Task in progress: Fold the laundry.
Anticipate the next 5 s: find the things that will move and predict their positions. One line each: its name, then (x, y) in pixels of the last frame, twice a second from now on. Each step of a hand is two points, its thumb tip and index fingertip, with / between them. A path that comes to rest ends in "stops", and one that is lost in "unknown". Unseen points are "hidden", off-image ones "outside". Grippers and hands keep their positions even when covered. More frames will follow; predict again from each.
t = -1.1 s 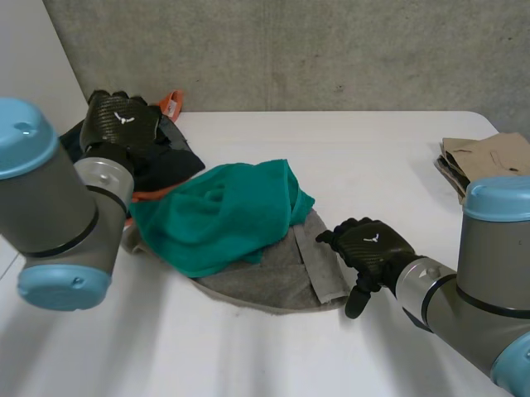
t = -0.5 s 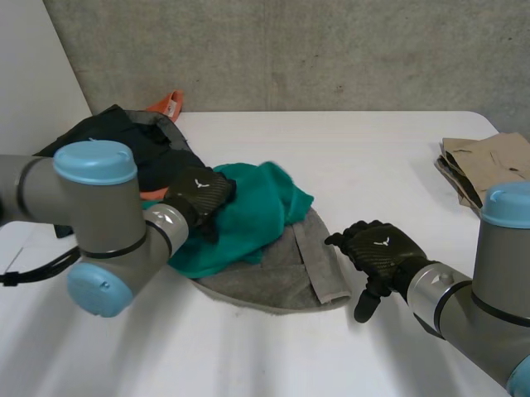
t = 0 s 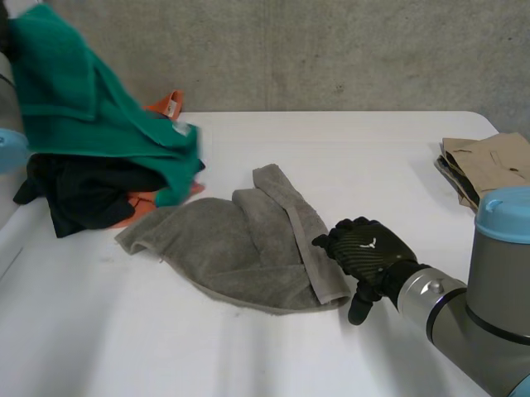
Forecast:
green towel: (87, 112) (89, 161) (84, 164) stops
gray towel: (247, 244) (247, 244) (247, 242) (272, 233) (279, 204) (301, 162) (314, 167) (316, 205) (322, 225) (328, 246) (326, 231)
left robot hand: (14, 54)/(11, 25) (79, 145)/(78, 65) (140, 273)/(171, 207) (151, 235)/(162, 213) (163, 144)/(173, 123) (185, 144)/(195, 120) (191, 202)/(206, 167) (198, 269)/(218, 219) (201, 285)/(218, 243) (180, 292)/(195, 269) (175, 277)/(189, 256)
right robot hand: (354, 322)/(314, 242) (340, 328)/(295, 252) (330, 300)/(299, 271) (401, 237)/(384, 216) (450, 152)/(439, 133) (466, 119)/(457, 100) (473, 160)/(464, 143) (471, 229)/(462, 213) (486, 264)/(473, 249) (505, 300)/(484, 284) (503, 288)/(484, 271)

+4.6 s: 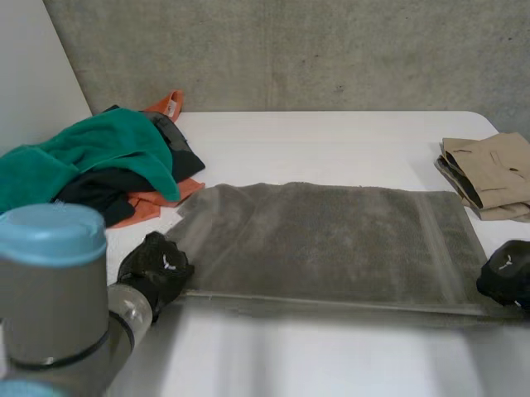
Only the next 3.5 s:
gray towel: (330, 250) (325, 226) (321, 203) (319, 202) (327, 240) (307, 122) (303, 120) (325, 271)
left robot hand: (176, 294)/(190, 274) (175, 273)/(188, 252) (173, 253)/(186, 230) (160, 258)/(175, 234) (151, 278)/(172, 250) outside outside (132, 364)/(169, 332)
right robot hand: (508, 308)/(486, 291) (501, 283)/(483, 266) (494, 259)/(481, 241) (499, 258)/(485, 242) (518, 274)/(503, 260) outside outside outside

